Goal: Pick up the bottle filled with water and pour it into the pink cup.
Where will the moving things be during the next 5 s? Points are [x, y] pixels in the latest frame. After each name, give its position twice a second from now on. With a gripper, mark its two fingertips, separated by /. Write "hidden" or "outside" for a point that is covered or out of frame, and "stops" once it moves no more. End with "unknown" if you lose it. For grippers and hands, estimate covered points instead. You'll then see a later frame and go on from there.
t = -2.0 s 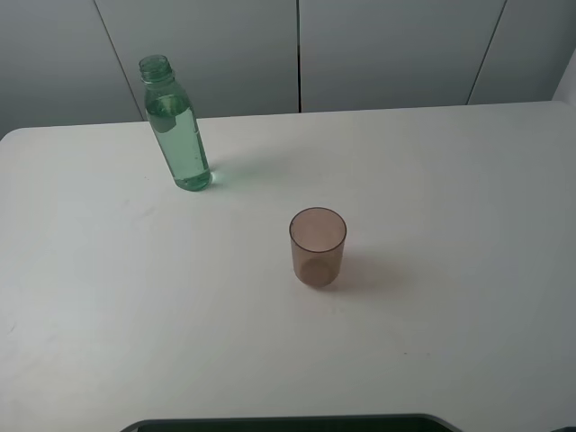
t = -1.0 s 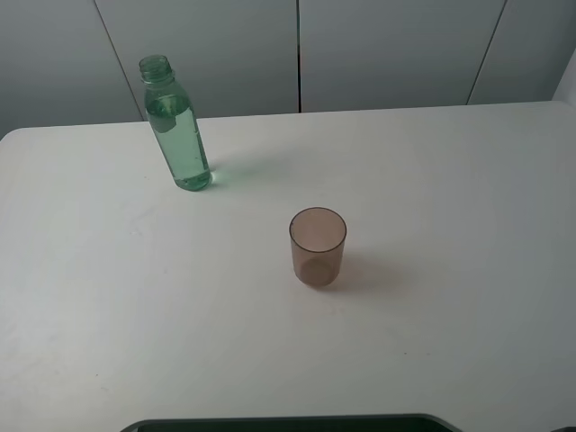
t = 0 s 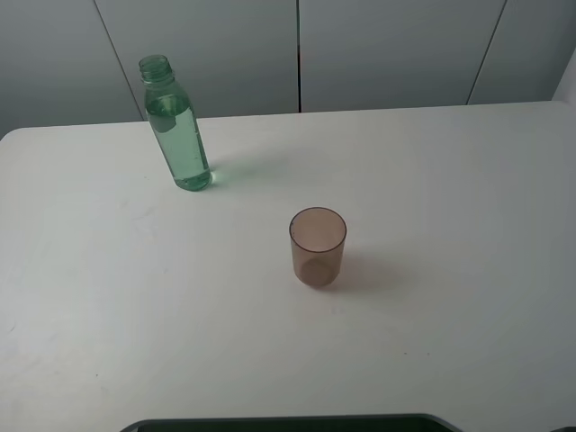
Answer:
black robot gripper: outside outside [58, 76]/[20, 79] [90, 107]/[43, 106] [131, 138]/[80, 132] [154, 137]/[107, 125] [175, 138]/[133, 122] [194, 142]/[156, 124] [218, 137]/[178, 118] [219, 137]/[182, 117] [215, 134]/[182, 116]

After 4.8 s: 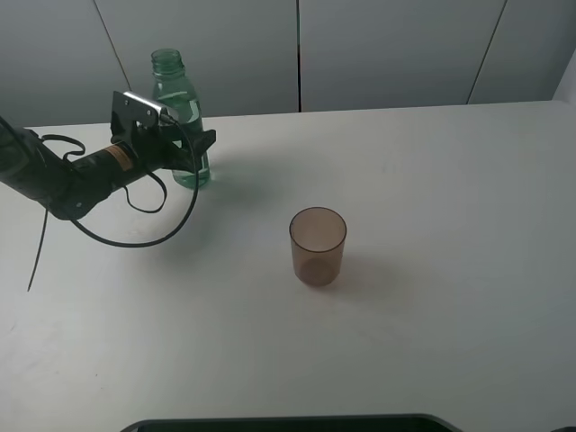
green translucent bottle: [182, 122] [181, 122] [183, 124] [184, 103] [188, 80] [227, 84] [266, 106] [280, 122] [283, 133] [286, 143] [288, 150]
black robot gripper: [215, 134]/[182, 116] [215, 133]/[183, 116] [217, 135]/[185, 118] [220, 120]/[187, 101] [226, 104]/[191, 81] [257, 116]/[227, 79] [286, 140]/[262, 93] [294, 155]/[279, 104] [292, 161]/[287, 110] [290, 167]/[296, 116] [287, 171]/[300, 119]

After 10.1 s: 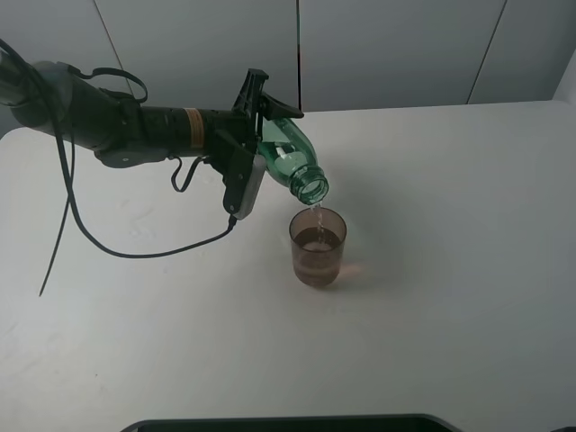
green translucent bottle: [290, 157] [290, 157] [295, 138] [278, 67] [226, 32] [189, 60] [181, 90] [180, 105] stops
black robot gripper: [280, 167]/[304, 115] [280, 167]/[304, 114] [288, 153]/[306, 97] [294, 91]/[272, 46] [260, 61]/[214, 38] [225, 78]/[178, 71] [214, 100]/[170, 97] [211, 114]/[167, 112] [213, 110]/[162, 108] [211, 75]/[146, 76] [173, 48]/[110, 43]

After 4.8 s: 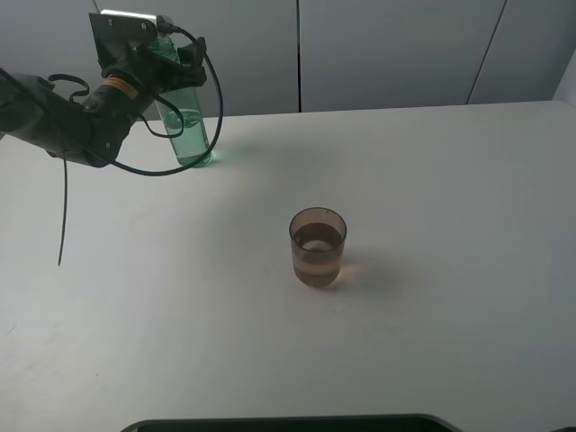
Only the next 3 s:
black robot gripper: [204, 40]/[136, 41] [139, 57]/[83, 45] [75, 74]/[30, 48] outside outside outside outside

